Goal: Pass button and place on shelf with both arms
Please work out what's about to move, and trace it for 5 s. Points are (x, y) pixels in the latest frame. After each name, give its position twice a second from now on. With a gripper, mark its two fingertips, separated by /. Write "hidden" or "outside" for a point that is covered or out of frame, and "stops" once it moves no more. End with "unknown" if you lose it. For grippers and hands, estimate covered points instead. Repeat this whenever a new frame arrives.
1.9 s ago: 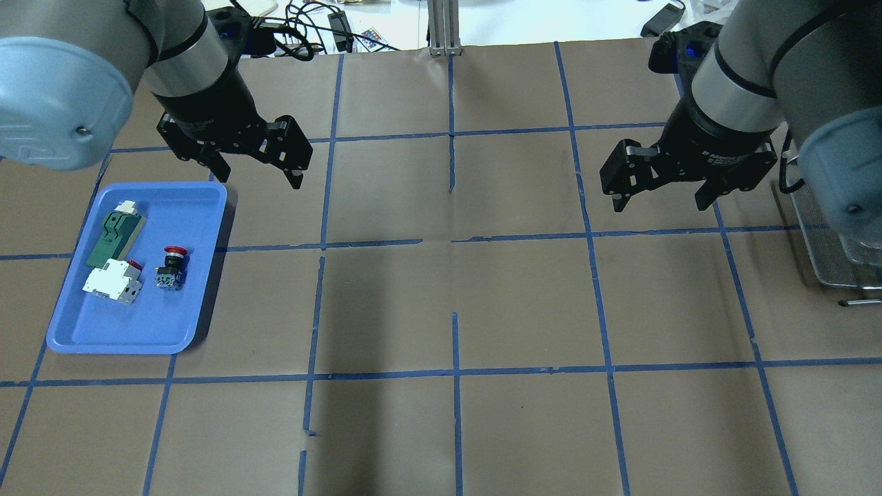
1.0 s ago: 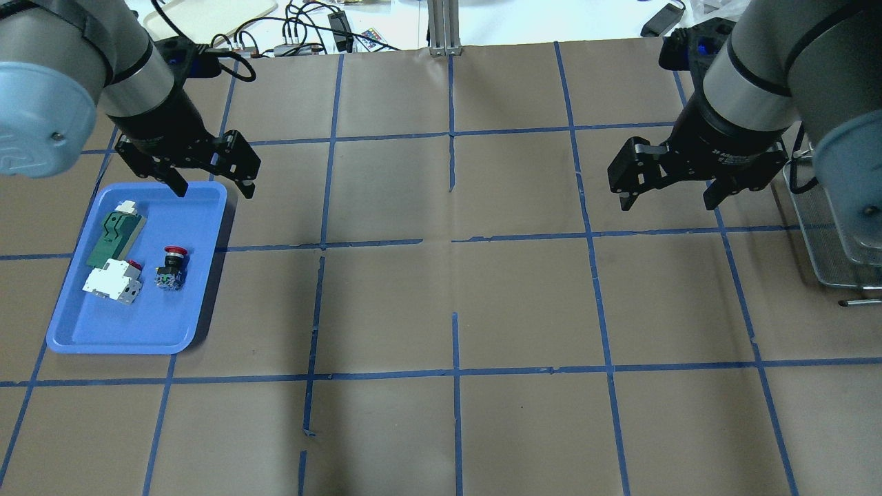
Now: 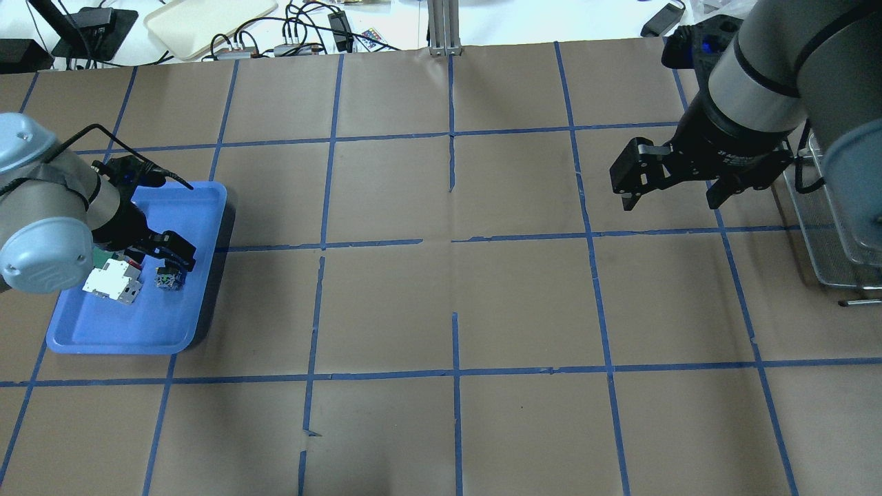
red push button: (171, 267) (171, 267) (175, 265) (225, 233) (275, 202) (337, 178) (416, 172) (467, 173) (521, 154) (563, 136) (578, 130)
robot's left gripper: (151, 257)/(197, 263) (149, 279)/(190, 283) (157, 282)/(190, 285) (166, 272)/(184, 274) (213, 215)/(229, 225) (323, 187)/(331, 203) (399, 175)/(401, 196) (447, 169)/(445, 193) (496, 151)/(493, 175) (543, 132)/(541, 157) (548, 128)/(547, 153)
robot's right gripper: (629, 203)/(708, 202) (626, 203)/(704, 202) (627, 202)/(705, 201) (625, 201)/(702, 201) (622, 195)/(698, 197) (638, 163)/(708, 185) (624, 118)/(672, 173) (596, 86)/(626, 151) (588, 94)/(612, 158) (572, 108)/(590, 173) (575, 107)/(592, 172)

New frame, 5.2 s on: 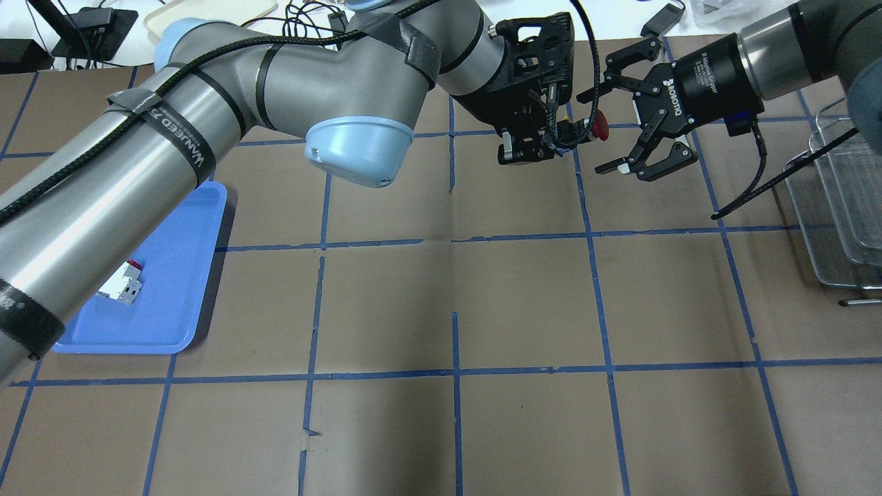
red push button: (579, 131) (579, 132) (579, 134) (579, 132) (580, 130) (580, 130) (580, 128) (581, 125) (591, 125) (653, 132) (769, 141)
robot's left gripper: (548, 130)/(546, 155) (548, 131)/(546, 157) (548, 132)/(546, 157) (548, 132)/(546, 157) (548, 130)/(547, 155) (548, 129)/(547, 154) (548, 128)/(547, 153) (544, 110)/(542, 164) (486, 98)/(487, 156) (393, 96)/(400, 149) (317, 125)/(336, 172)
robot's right gripper: (582, 104)/(598, 169) (588, 101)/(602, 166) (587, 106)/(601, 170) (586, 108)/(598, 166) (584, 105)/(594, 160) (583, 106)/(592, 157) (580, 116)/(584, 143) (581, 113)/(585, 140) (597, 114)/(605, 141) (667, 139)/(687, 159) (815, 149)/(844, 157)

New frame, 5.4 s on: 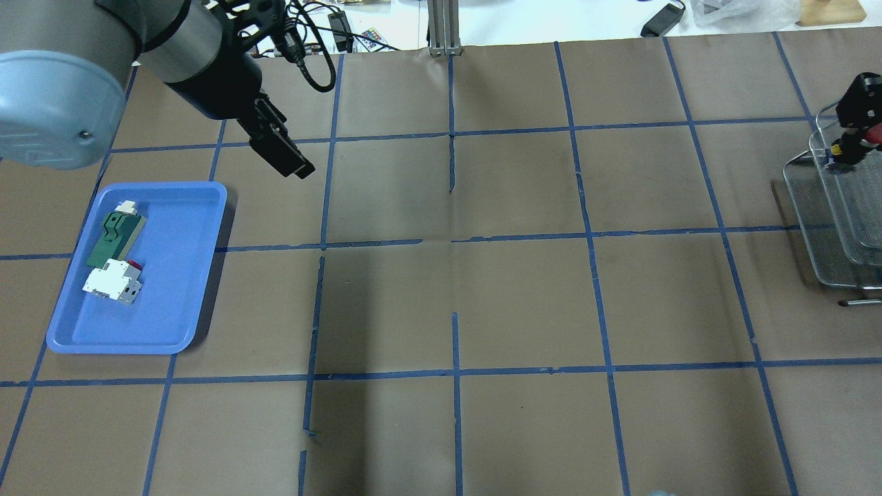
red push button: (854, 147) hidden hidden (878, 161) (876, 161) (875, 161) (875, 161) (875, 161) (875, 161) hidden hidden
robot's left gripper: (265, 135)/(296, 177) (204, 163)/(260, 187) (187, 179)/(254, 183) (193, 182)/(262, 175) (209, 189)/(277, 178) stops
robot's right gripper: (864, 136)/outside outside outside outside outside outside outside (783, 130)/(858, 127) (692, 172)/(767, 172) (641, 222)/(715, 220) (631, 219)/(705, 215)

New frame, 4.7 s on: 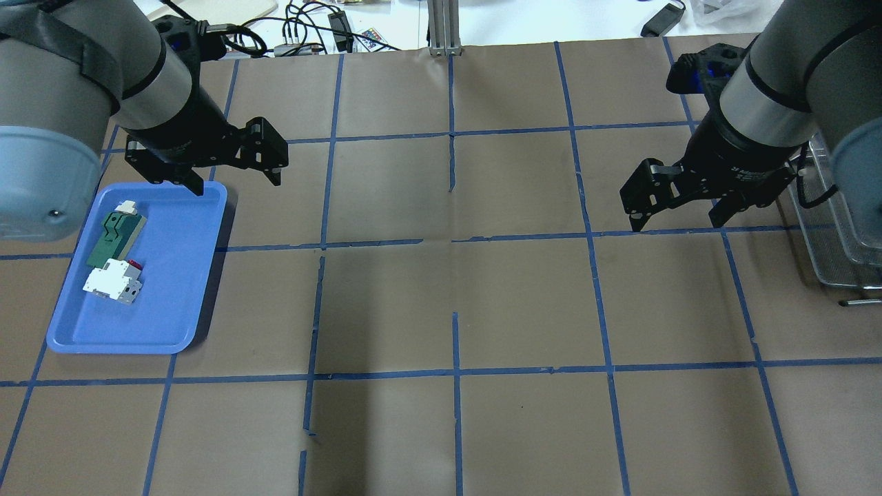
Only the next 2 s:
robot's right gripper: (637, 224)/(711, 221) (630, 217)/(705, 212) (626, 203)/(701, 196) (626, 203)/(702, 196) (636, 203)/(713, 195)

